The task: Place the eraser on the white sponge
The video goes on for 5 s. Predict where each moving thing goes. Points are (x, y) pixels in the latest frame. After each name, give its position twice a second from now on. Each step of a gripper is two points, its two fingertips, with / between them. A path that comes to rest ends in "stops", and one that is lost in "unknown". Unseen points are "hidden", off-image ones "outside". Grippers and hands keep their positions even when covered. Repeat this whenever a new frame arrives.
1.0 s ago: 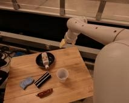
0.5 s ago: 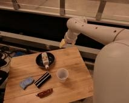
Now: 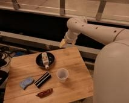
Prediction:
robot's right gripper: (60, 48)/(72, 46) (60, 48)/(72, 46) (60, 48)/(72, 45) (55, 51)/(70, 46) (51, 55)/(66, 48) (46, 59)/(62, 50) (44, 61)/(58, 51) (42, 63)/(56, 51) (41, 64)/(55, 52) (40, 68)/(56, 59) (40, 70)/(56, 61)

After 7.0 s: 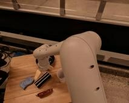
robot's right gripper: (38, 81)/(51, 70) (37, 81)/(52, 72) (38, 81)/(53, 73) (38, 81)/(53, 74) (37, 81)/(53, 75) (36, 79)/(53, 79) (37, 80)/(54, 76) (37, 78)/(53, 79) (38, 80)/(52, 78) (38, 82)/(51, 79) (39, 82)/(50, 80)

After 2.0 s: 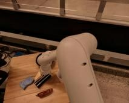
black and white striped eraser: (43, 80) (43, 80) (42, 80) (42, 79) (42, 79) (42, 79) (42, 79) (42, 78) stops
robot's right gripper: (37, 81)/(53, 75) (36, 79)/(53, 79) (37, 80)/(54, 76) (37, 78)/(53, 79) (38, 80)/(52, 78) (38, 82)/(51, 79) (39, 82)/(50, 80) (43, 80)/(46, 80) (44, 80)/(45, 80) (43, 77)/(44, 77) (42, 75)/(43, 75)

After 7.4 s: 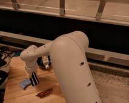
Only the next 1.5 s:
black and white striped eraser: (34, 79) (32, 80) (30, 81) (29, 82)
robot's right gripper: (32, 77)/(32, 77) (27, 80)/(27, 79) (26, 81)/(27, 80) (24, 83)/(29, 79)

